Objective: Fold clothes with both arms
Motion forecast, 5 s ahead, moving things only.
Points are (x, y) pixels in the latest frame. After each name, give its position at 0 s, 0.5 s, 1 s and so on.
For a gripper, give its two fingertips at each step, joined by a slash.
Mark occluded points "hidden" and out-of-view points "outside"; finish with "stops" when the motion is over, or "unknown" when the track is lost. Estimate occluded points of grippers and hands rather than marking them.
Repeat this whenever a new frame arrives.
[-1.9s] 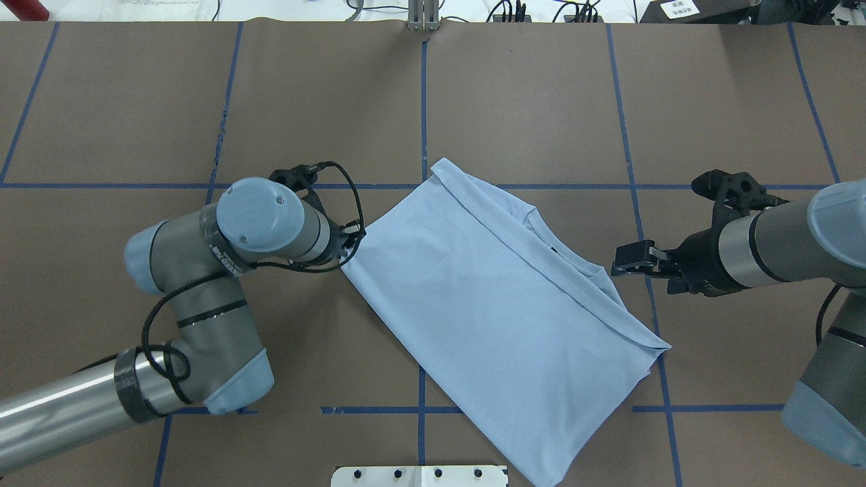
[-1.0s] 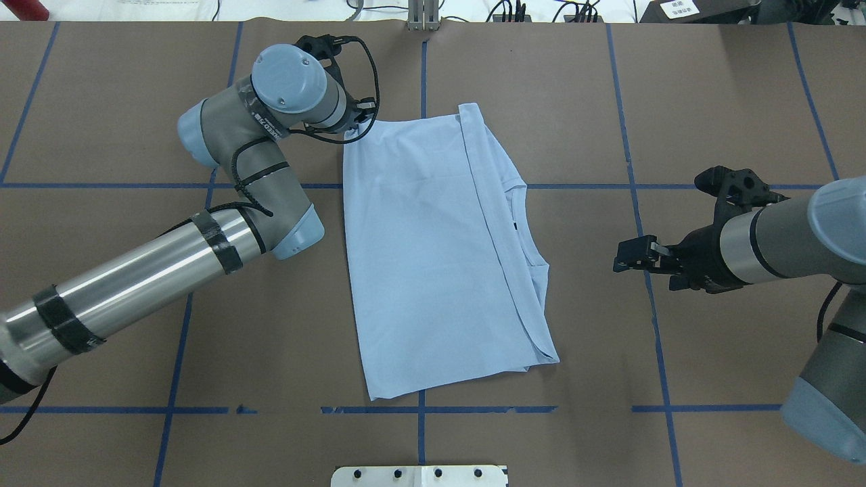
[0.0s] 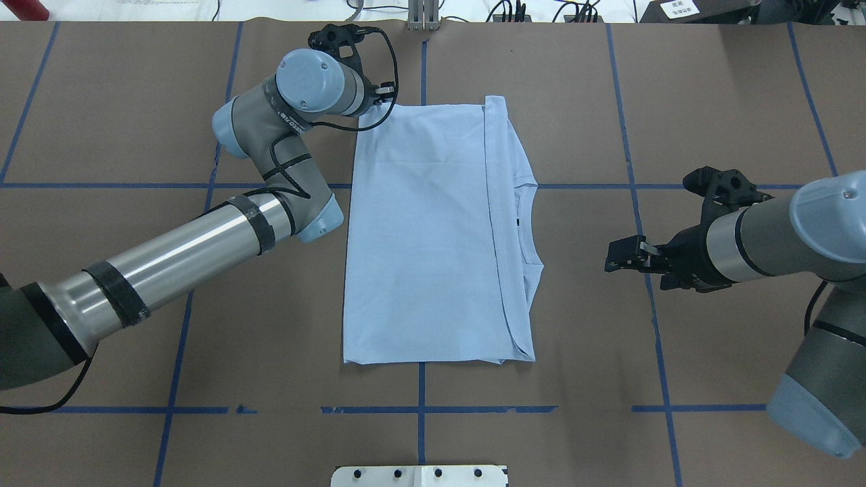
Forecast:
robot's left gripper: (368, 100)/(375, 99) (332, 95)/(375, 91) (303, 110)/(351, 108) (298, 120)/(347, 118) (303, 130)/(352, 129) (306, 130)/(354, 129) (310, 134)/(358, 132) (311, 134)/(359, 133) (315, 136)/(363, 135) (322, 141)/(370, 140) (324, 141)/(372, 139)
robot's right gripper: (607, 266)/(658, 283) (586, 272)/(638, 283) (529, 286)/(584, 286) (500, 314)/(553, 306) (502, 327)/(552, 314) (506, 332)/(555, 318) (510, 334)/(559, 320) (511, 336)/(560, 321) (520, 331)/(568, 315) (554, 314)/(602, 297) (566, 285)/(616, 270)

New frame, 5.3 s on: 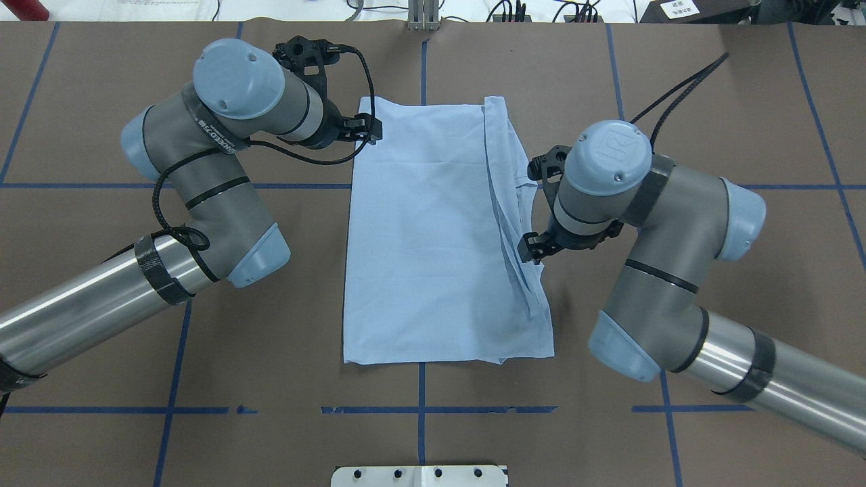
robot's right gripper: (537, 261)/(587, 246) (502, 243)/(549, 229) (497, 250)/(543, 236) (500, 263)/(545, 248) (507, 264)/(552, 249) (509, 257)/(555, 243) (512, 255)/(558, 241) (519, 249)/(565, 236) (529, 236)/(576, 222) (549, 229)/(595, 214) (547, 206)/(594, 193)

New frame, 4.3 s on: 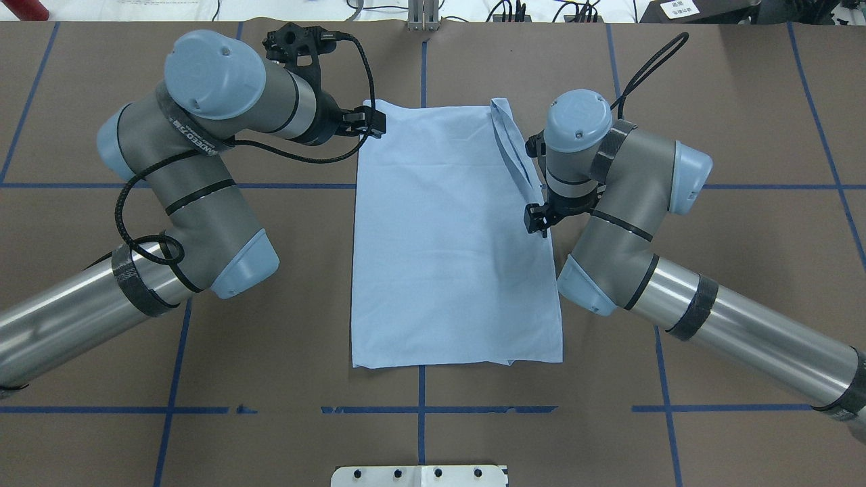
robot's left gripper: (327, 134)/(377, 131) (326, 134)/(377, 132) (326, 134)/(377, 132) (325, 135)/(375, 133) (297, 196)/(346, 187) (329, 295)/(374, 269) (342, 367)/(387, 338) (345, 382)/(388, 354) (344, 371)/(383, 345) (350, 366)/(378, 347) (360, 359)/(371, 352)
robot's right gripper: (545, 233)/(591, 218) (551, 214)/(598, 200) (524, 190)/(571, 176) (510, 166)/(556, 154) (528, 178)/(578, 170) (551, 212)/(604, 211) (549, 224)/(604, 227) stops

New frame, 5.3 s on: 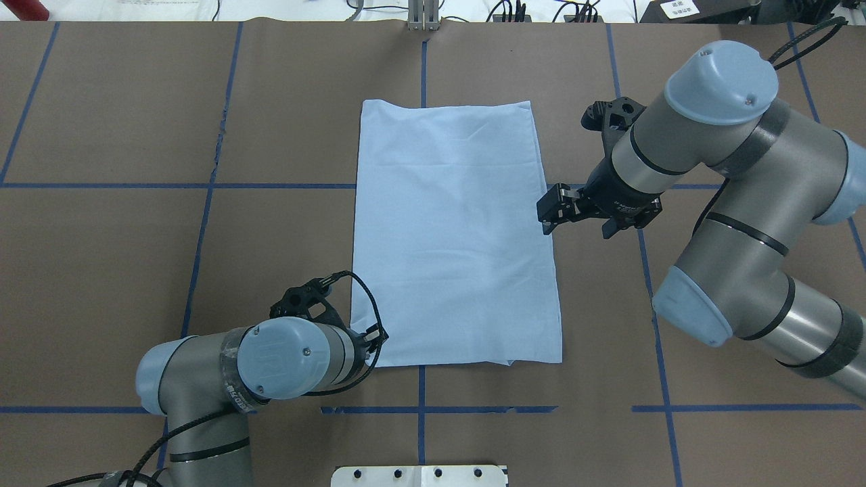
light blue T-shirt: (455, 237) (453, 237) (452, 240) (452, 241) (453, 241) (453, 241) (454, 242) (454, 244) (455, 245) (454, 246) (445, 274)
robot's left gripper: (363, 354)/(366, 351) (362, 354)/(363, 353) (364, 358)/(366, 357) (366, 359)/(368, 358) (368, 360)/(369, 359) (368, 360)/(370, 359) (368, 360)/(370, 359) (369, 359)/(370, 359) (369, 359)/(371, 358) (372, 359)/(373, 358) (369, 389)/(371, 388)
robot's right gripper: (546, 231)/(600, 235) (525, 255)/(580, 265) (488, 299)/(540, 322) (486, 319)/(532, 348) (490, 331)/(535, 361) (497, 340)/(541, 370) (497, 344)/(541, 373) (505, 352)/(527, 367) (510, 358)/(515, 361) (499, 346)/(502, 349) (489, 362)/(492, 365)

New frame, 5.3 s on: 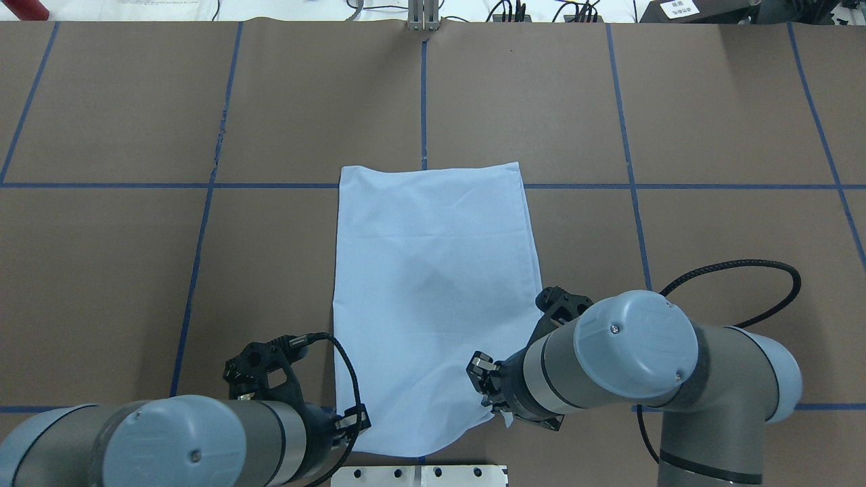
light blue T-shirt: (436, 307) (431, 316) (434, 276) (435, 265) (436, 254) stops
robot's left gripper: (349, 429)/(351, 428) (349, 432)/(350, 431) (351, 311)/(352, 310) (347, 253)/(348, 252) (339, 177)/(349, 171) (307, 150)/(349, 129) (269, 139)/(316, 124) (256, 137)/(304, 121) stops
robot's right gripper: (486, 398)/(490, 401) (492, 389)/(496, 392) (491, 298)/(495, 300) (482, 239)/(485, 241) (481, 180)/(492, 187) (495, 136)/(536, 158) (483, 163)/(530, 184) (478, 220)/(527, 230) (491, 208)/(539, 208) (485, 194)/(533, 193) (472, 205)/(521, 206)

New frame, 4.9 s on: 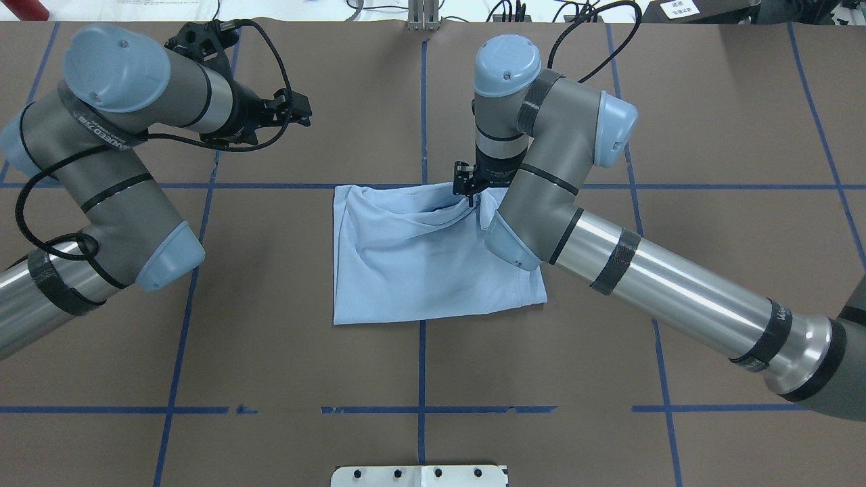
robot's left gripper: (258, 137)/(306, 120) (258, 130)/(306, 113) (259, 129)/(307, 111) (259, 130)/(307, 112) (259, 131)/(307, 113) (266, 145)/(313, 129) (307, 179)/(352, 167) (335, 181)/(361, 176) (343, 180)/(361, 177) (347, 187)/(367, 184) (354, 192)/(365, 190)
robot's right gripper: (473, 203)/(522, 203) (474, 213)/(523, 214) (477, 213)/(525, 212) (486, 204)/(533, 201) (512, 178)/(558, 171) (509, 148)/(557, 141) (512, 109)/(563, 109) (537, 95)/(589, 99) (541, 92)/(593, 97) stops

